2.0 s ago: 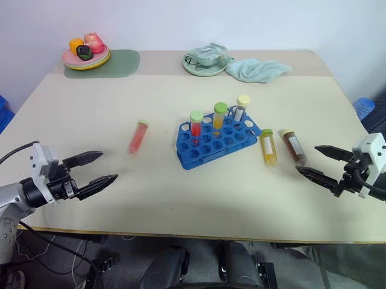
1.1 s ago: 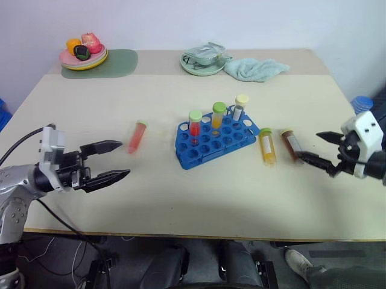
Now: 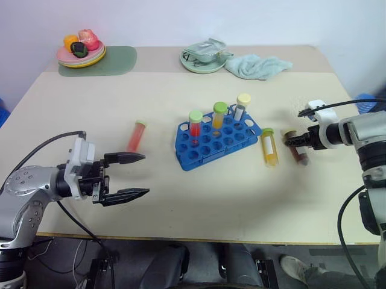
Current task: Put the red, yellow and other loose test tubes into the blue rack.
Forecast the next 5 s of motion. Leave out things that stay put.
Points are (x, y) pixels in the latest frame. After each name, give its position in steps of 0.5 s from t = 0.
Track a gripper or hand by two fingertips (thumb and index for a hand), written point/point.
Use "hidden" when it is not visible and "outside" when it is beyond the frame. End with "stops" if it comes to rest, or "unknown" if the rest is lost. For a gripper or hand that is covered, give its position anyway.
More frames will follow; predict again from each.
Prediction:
brown test tube with cream cap: (296, 148) (299, 148) (305, 149) (244, 107) (246, 110) (240, 111) (235, 114) (232, 122) (234, 121) stops
yellow test tube with green cap: (270, 148) (270, 148) (270, 148) (261, 144) (252, 143) (248, 142) (247, 142) (248, 141) (250, 141) stops
red test tube with light green cap: (136, 137) (137, 137) (137, 137) (132, 137) (125, 139) (122, 140) stops
left gripper: (146, 157)/(150, 190) (147, 157)/(151, 190) (148, 154)/(151, 187) (149, 151)/(155, 182) (150, 152)/(157, 182) (149, 153)/(157, 184) (150, 151)/(159, 181) (151, 152)/(160, 182) (154, 154)/(162, 183) (157, 151)/(166, 180) (154, 156)/(163, 185)
right gripper: (303, 135)/(285, 143) (298, 140)/(287, 148) (303, 139)/(292, 147) (253, 96)/(236, 99) (255, 102)/(241, 101) (249, 103)/(235, 103) (243, 107)/(229, 108) (251, 100)/(227, 111) (271, 95)/(245, 108) (259, 131)/(241, 138) (258, 132)/(242, 140)

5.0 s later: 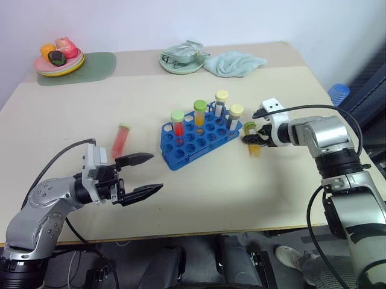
brown test tube with cream cap: (233, 119) (235, 119) (235, 119) (232, 119) (229, 118) (227, 119) (224, 120) (230, 121) stops
yellow test tube with green cap: (253, 139) (259, 139) (253, 159) (227, 123) (215, 113) (208, 117) (204, 120) (209, 131) stops
left gripper: (154, 156)/(163, 185) (154, 157)/(164, 186) (154, 155)/(163, 185) (153, 153)/(162, 182) (150, 157)/(159, 184) (147, 154)/(157, 182) (146, 154)/(156, 181) (124, 129)/(141, 147) (115, 116)/(100, 122) (125, 124)/(105, 126) (129, 133)/(110, 134)
right gripper: (258, 132)/(242, 140) (261, 132)/(250, 140) (250, 149)/(240, 161) (231, 113)/(216, 119) (222, 104)/(206, 105) (215, 108)/(200, 111) (212, 112)/(196, 114) (227, 113)/(204, 131) (248, 114)/(235, 146) (226, 110)/(220, 145) (224, 120)/(218, 152)
human hand: outside outside outside (371, 223)/(372, 232) (369, 221)/(370, 230) (368, 220)/(369, 229) (364, 218)/(366, 227) (369, 225)/(369, 233) outside outside outside

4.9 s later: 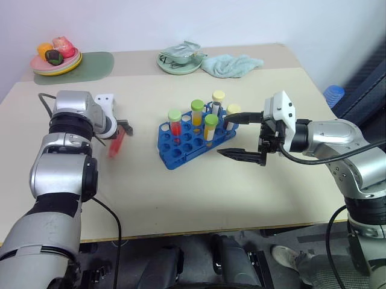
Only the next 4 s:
red test tube with light green cap: (116, 141) (112, 144) (137, 137) (175, 126) (188, 127) (193, 132) (195, 134) (191, 139) (189, 140)
left gripper: (131, 133)/(111, 134) (122, 134)/(108, 134) (145, 123)/(147, 128) (180, 110)/(187, 117) (192, 113)/(199, 120) (197, 119)/(204, 127) (198, 123)/(206, 130) (186, 123)/(197, 141) (168, 122)/(183, 143)
right gripper: (223, 119)/(217, 151) (227, 126)/(221, 158) (228, 131)/(221, 161) (236, 132)/(223, 162) (240, 133)/(225, 162) (243, 133)/(226, 161) (243, 134)/(226, 161) (244, 135)/(227, 162) (247, 136)/(230, 163)

